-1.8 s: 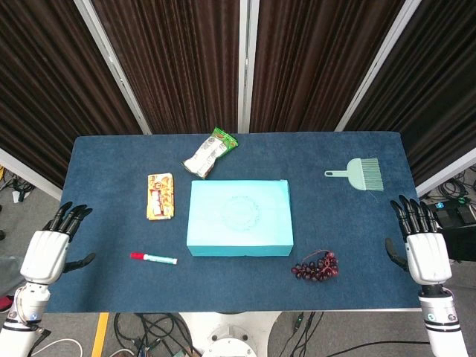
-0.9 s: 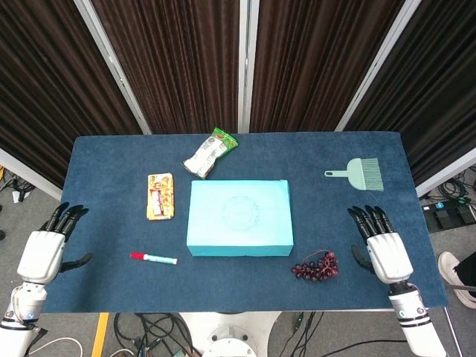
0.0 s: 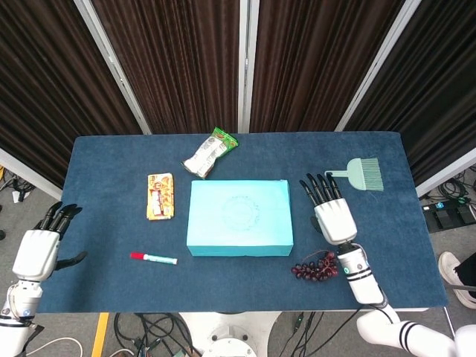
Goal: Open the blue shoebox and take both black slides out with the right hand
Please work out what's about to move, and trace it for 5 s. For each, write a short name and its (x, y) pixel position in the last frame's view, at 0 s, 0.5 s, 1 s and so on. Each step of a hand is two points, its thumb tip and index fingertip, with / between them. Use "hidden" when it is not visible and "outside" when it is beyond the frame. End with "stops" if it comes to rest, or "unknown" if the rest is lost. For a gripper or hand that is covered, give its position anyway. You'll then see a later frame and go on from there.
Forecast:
blue shoebox: (239, 218) (239, 218) (234, 219) (231, 220) (231, 220) (231, 220) (231, 220) (229, 219) (227, 218) (229, 217) (233, 204)
left robot hand: (86, 253)/(82, 208) (84, 252)/(80, 208) (86, 254)/(81, 209) (86, 254)/(82, 210) (86, 254)/(82, 210) (86, 254)/(82, 211) (87, 254)/(83, 212) (90, 255)/(86, 213) (92, 256)/(88, 213) (93, 257)/(91, 213) (94, 257)/(93, 213)
right robot hand: (312, 217)/(300, 181) (299, 223)/(284, 187) (286, 227)/(272, 193) (280, 237)/(263, 205) (292, 228)/(274, 194) (292, 222)/(274, 187) (285, 222)/(266, 189) (282, 224)/(262, 193) (282, 225)/(269, 199) (288, 220)/(279, 195) (290, 206)/(292, 183)

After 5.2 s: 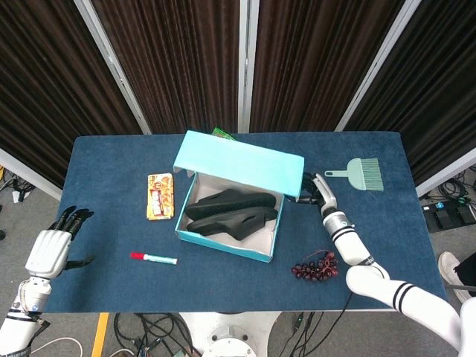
blue shoebox: (235, 196) (239, 185) (244, 192) stops
black slide: (234, 222) (233, 226) (235, 226) (235, 226) (235, 226) (235, 226) (235, 226) (235, 230) (235, 231) stops
left robot hand: (94, 257)/(94, 213) (94, 259)/(94, 214) (95, 259)/(94, 214) (95, 259)/(94, 214) (93, 258)/(93, 213) (92, 257)/(89, 213) (89, 256)/(87, 213) (87, 256)/(84, 213) stops
right robot hand: (289, 198)/(297, 177) (286, 175)/(299, 161) (313, 172)/(331, 144) (303, 181)/(316, 141) (274, 221)/(262, 186) (260, 235)/(249, 200) (255, 239)/(246, 204) (251, 244)/(244, 210) (249, 243)/(240, 215) (250, 242)/(241, 217) (251, 242)/(241, 220)

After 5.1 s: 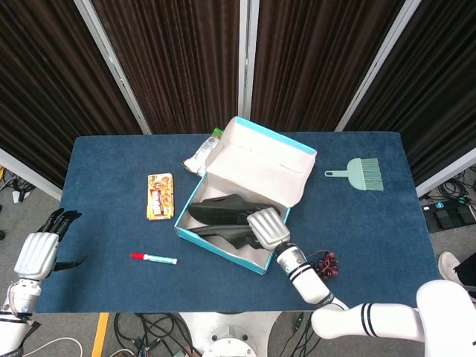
black slide: (236, 235) (237, 228) (241, 208) (290, 200) (337, 214) (341, 220) (360, 244) (375, 255) stops
left robot hand: (85, 257)/(82, 213) (85, 257)/(81, 213) (87, 256)/(84, 213) (92, 257)/(90, 213) (98, 259)/(97, 214) (98, 260)/(97, 216) (101, 262)/(101, 218) (99, 263)/(100, 217) (96, 261)/(96, 216) (92, 259)/(90, 215) (87, 257)/(85, 214)
right robot hand: (251, 242)/(241, 221) (253, 240)/(244, 216) (267, 226)/(254, 197) (314, 222)/(305, 192) (355, 236)/(350, 208) (361, 241)/(357, 216) (369, 245)/(374, 209) (358, 233)/(368, 198) (312, 223)/(313, 185) (258, 218)/(249, 176) (237, 220)/(225, 181)

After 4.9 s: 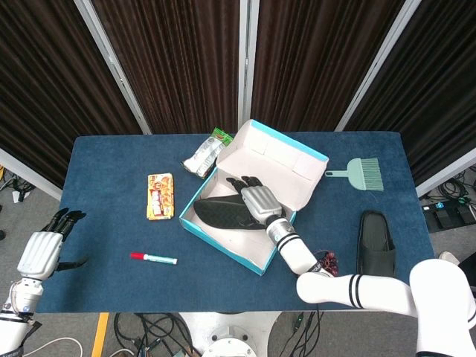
black slide: (239, 213) (237, 213) (237, 213) (237, 214) (238, 216) (241, 221) (241, 218) (245, 203) (293, 188) (355, 205) (366, 218)
left robot hand: (88, 257)/(86, 214) (85, 257)/(81, 213) (82, 258)/(78, 213) (80, 257)/(76, 214) (79, 257)/(76, 214) (79, 258)/(75, 215) (79, 258)/(75, 215) (82, 258)/(78, 214) (88, 256)/(85, 212) (93, 257)/(92, 213) (95, 258)/(95, 215)
right robot hand: (238, 219)/(227, 179) (231, 222)/(219, 186) (230, 222)/(217, 189) (227, 224)/(213, 193) (229, 225)/(214, 192) (232, 230)/(219, 202) (231, 226)/(221, 199) (240, 213)/(225, 182) (289, 201)/(274, 165) (351, 213)/(344, 180) (361, 220)/(361, 191)

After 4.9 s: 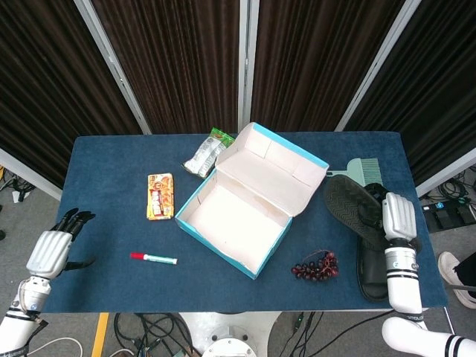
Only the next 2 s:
black slide: (367, 216) (359, 223) (351, 226) (348, 234) (348, 238)
right robot hand: (362, 219)/(363, 190) (354, 225)/(354, 196) (347, 230)/(353, 190) (347, 226)/(357, 173) (369, 227)/(368, 175)

